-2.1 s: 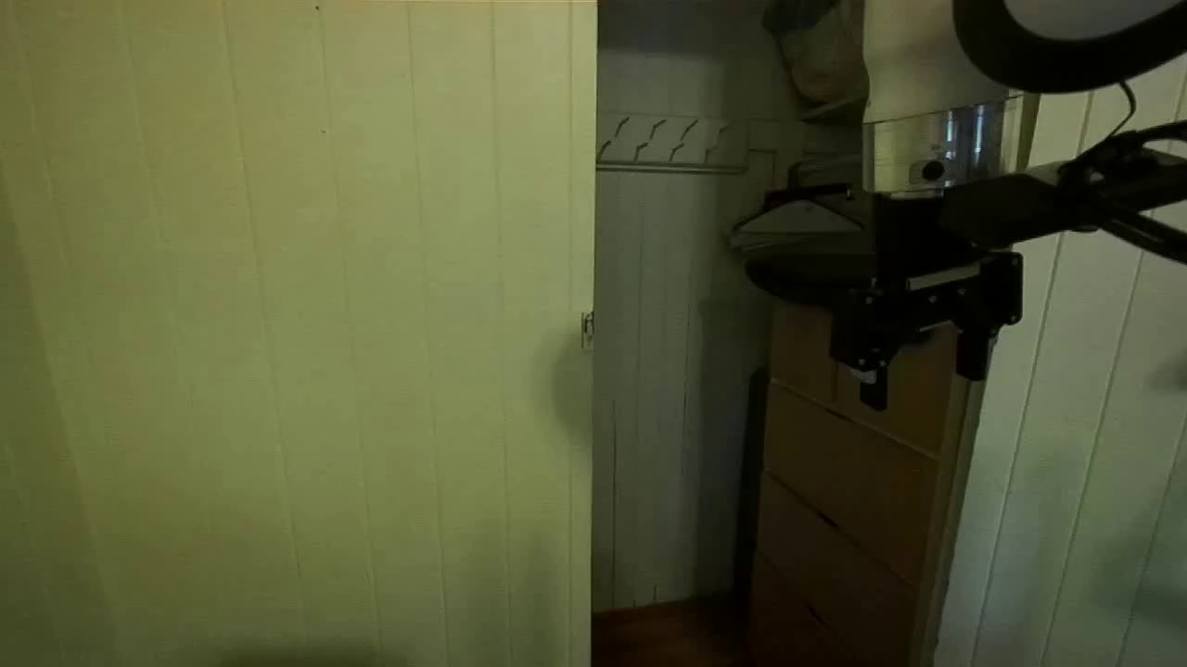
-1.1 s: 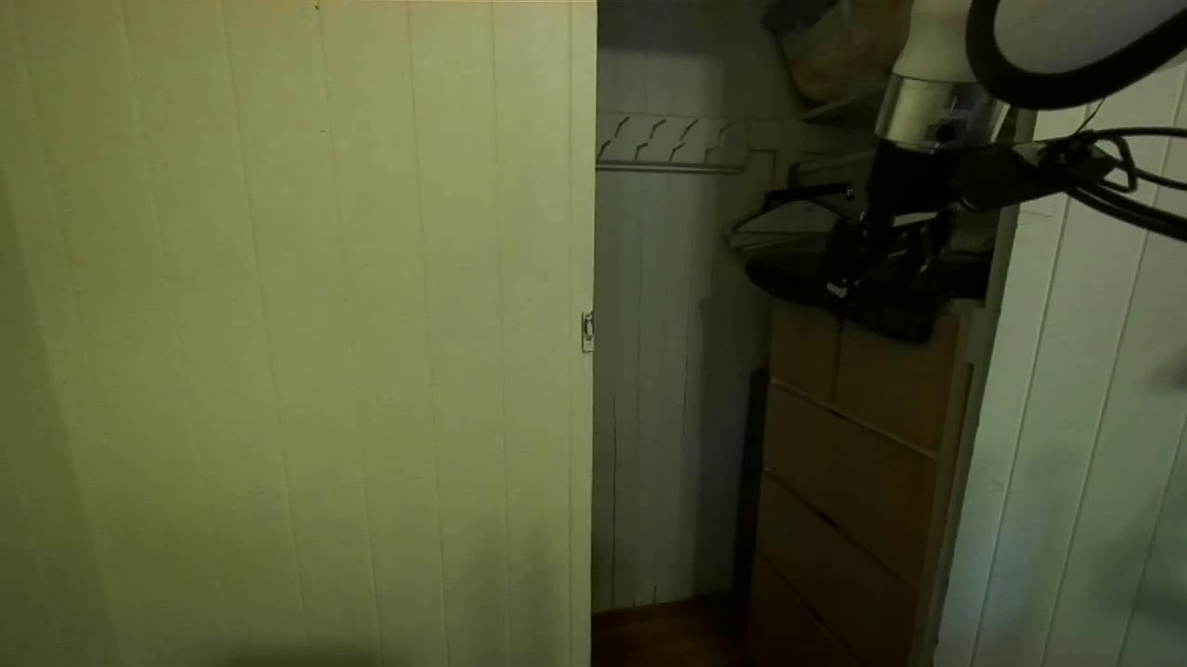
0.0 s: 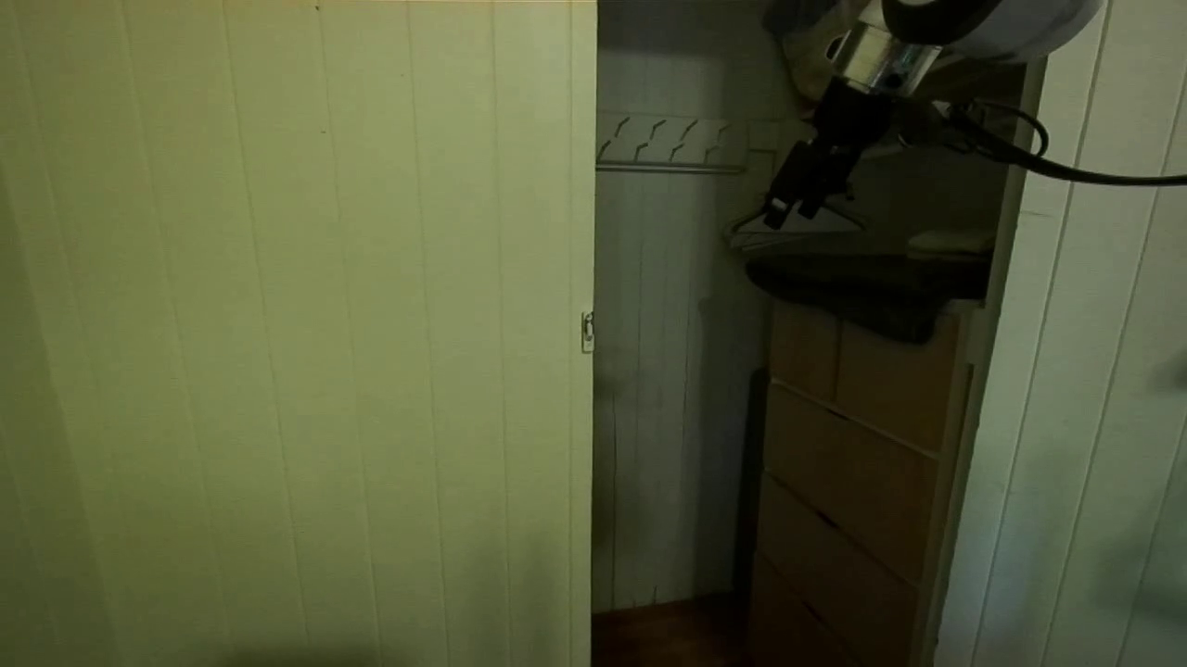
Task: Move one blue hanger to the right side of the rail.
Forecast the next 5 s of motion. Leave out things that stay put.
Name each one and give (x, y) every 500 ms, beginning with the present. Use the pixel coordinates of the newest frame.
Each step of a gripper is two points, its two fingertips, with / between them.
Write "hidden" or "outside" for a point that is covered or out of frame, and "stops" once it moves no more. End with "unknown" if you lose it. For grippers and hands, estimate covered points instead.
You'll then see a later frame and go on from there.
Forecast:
gripper: (804, 215)/(773, 225) (765, 225)/(750, 236) (698, 209)/(699, 212) (680, 212)/(680, 214) (680, 209)/(680, 211) (674, 208)/(675, 212) (645, 205)/(650, 213) (614, 206)/(617, 212) (594, 206)/(596, 212) (572, 210)/(572, 216) (559, 213)/(560, 216)

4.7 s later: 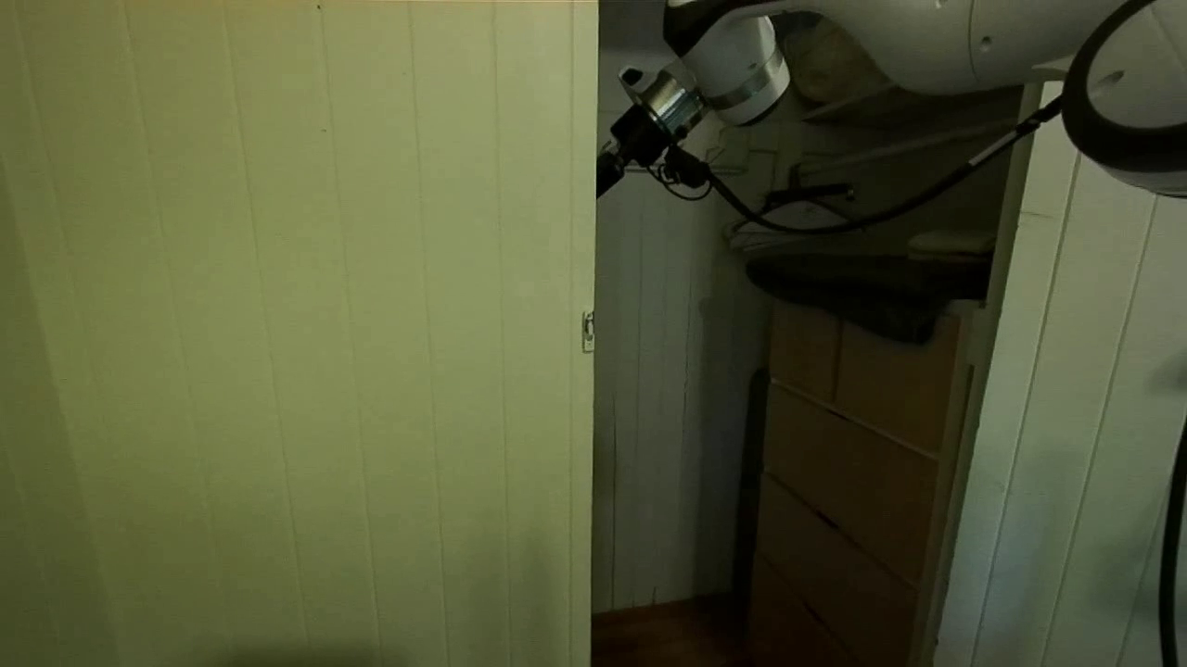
blue plastic hanger: hidden hidden hidden hidden (532, 161) (540, 134) (553, 113) (568, 113) (591, 105) (617, 95) (642, 85)
gripper: (565, 210)/(565, 215) (557, 214)/(558, 216) (551, 216)/(552, 216) (569, 206)/(570, 206) (590, 171)/(591, 171) (593, 143)/(594, 143) (620, 126)/(620, 126) (632, 129)/(633, 128) (676, 98)/(677, 96) (703, 65)/(703, 63) (734, 86)/(733, 85)

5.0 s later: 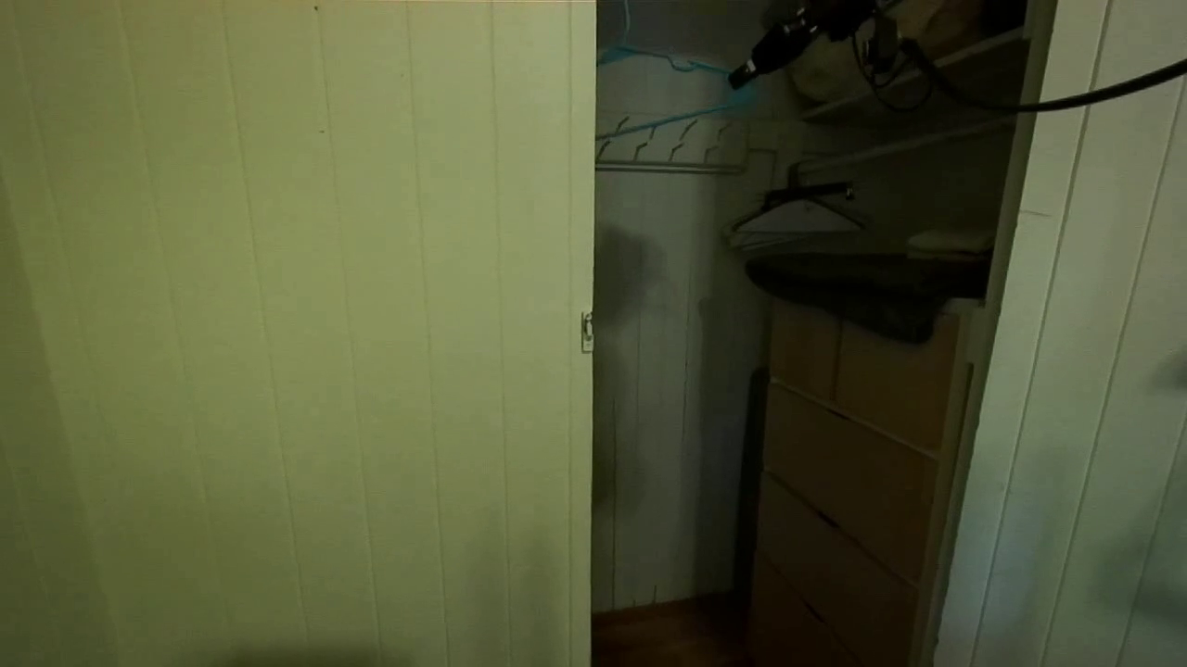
blue plastic hanger: (642, 85) (632, 111) (623, 138) (634, 160) (658, 178) (649, 189) (632, 184) (611, 177) (587, 166) (569, 149) (550, 151)
gripper: (734, 86)/(733, 85) (726, 138)/(725, 138) (711, 143)/(711, 144) (729, 133)/(729, 133) (758, 146)/(758, 146) (743, 162)/(742, 163) (708, 167)/(708, 168) (694, 170)/(694, 171) (661, 173)/(661, 175) (631, 157)/(631, 159) (599, 166)/(599, 168)

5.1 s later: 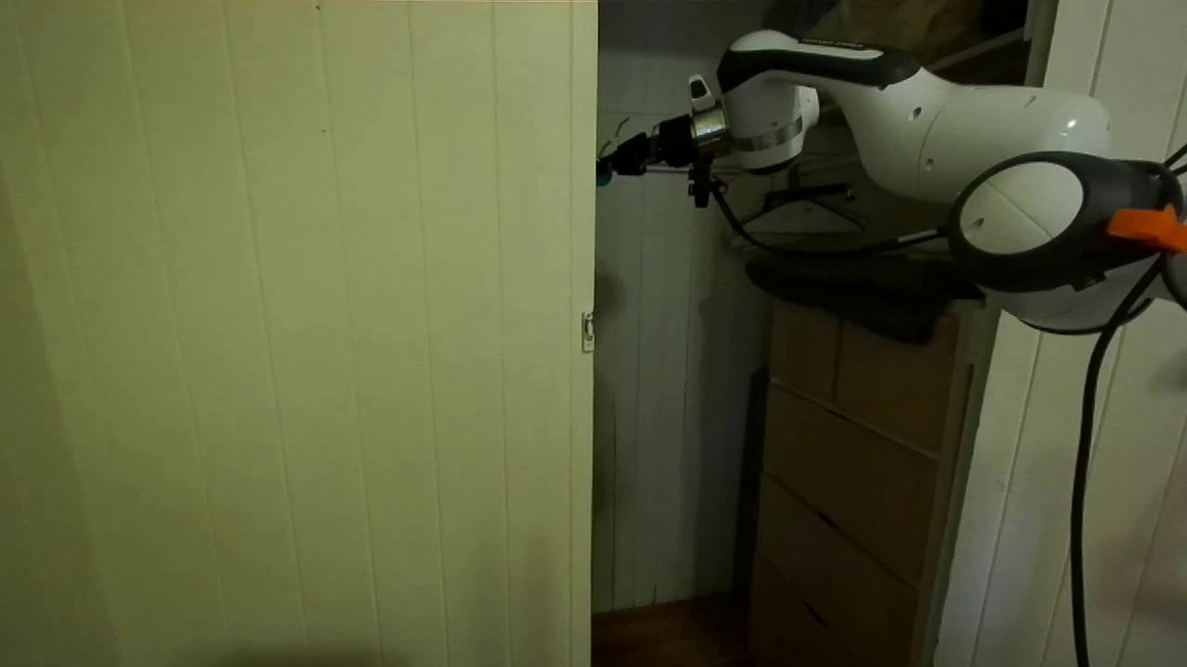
gripper: (595, 170)/(594, 171) (586, 185)/(585, 186) (577, 200)/(576, 201) (570, 195)/(570, 197) (564, 196)/(564, 197) (559, 193)/(559, 194) (557, 194)/(556, 195) (549, 182)/(549, 183) (552, 180)/(551, 181) (558, 187)/(557, 188) (568, 204)/(567, 204)

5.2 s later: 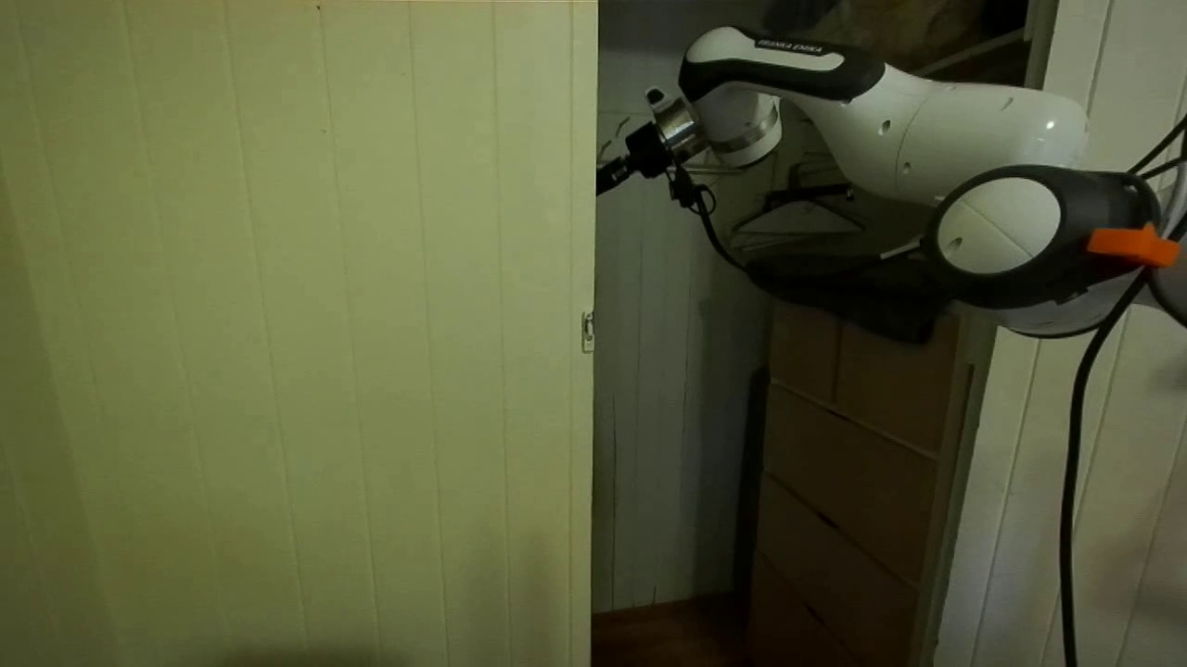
gripper: (572, 202)/(571, 203) (569, 194)/(568, 195) (561, 187)/(560, 188) (562, 187)/(561, 188) (559, 196)/(558, 196) (556, 201)/(555, 202) (554, 202)/(553, 203) (555, 203)/(554, 204) (554, 205)/(553, 207) (559, 193)/(556, 203) (616, 187)/(624, 202)

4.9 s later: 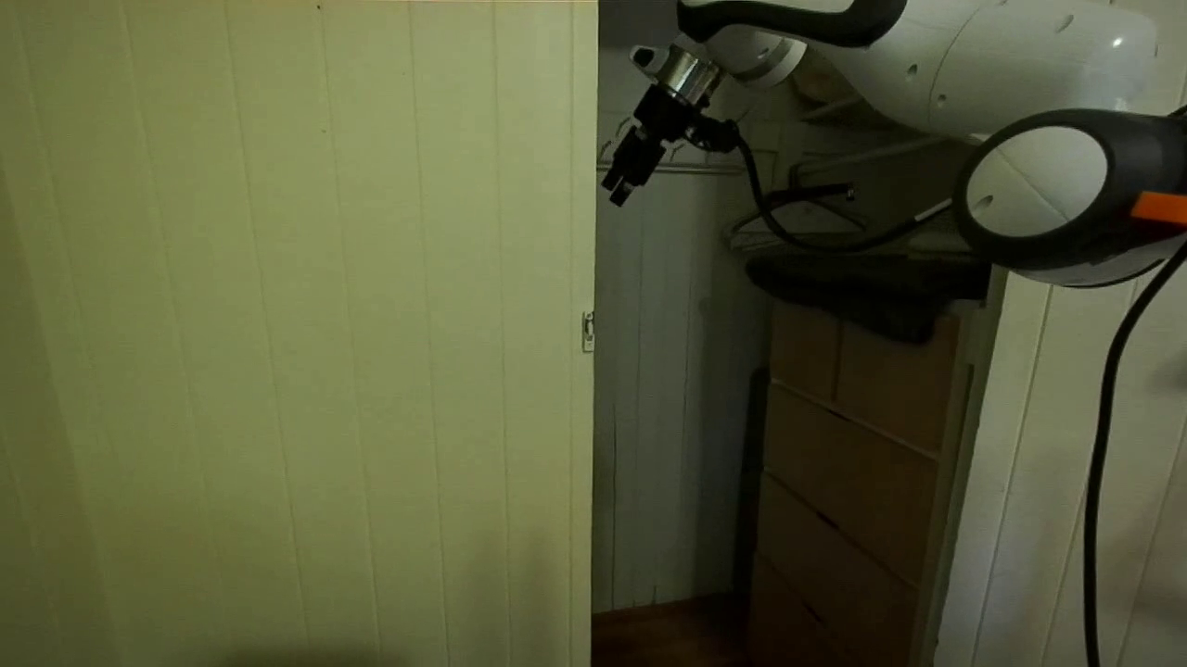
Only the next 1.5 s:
gripper: (605, 190)/(612, 204) (691, 165)/(707, 178) (761, 95)/(779, 110) (759, 7)/(752, 23)

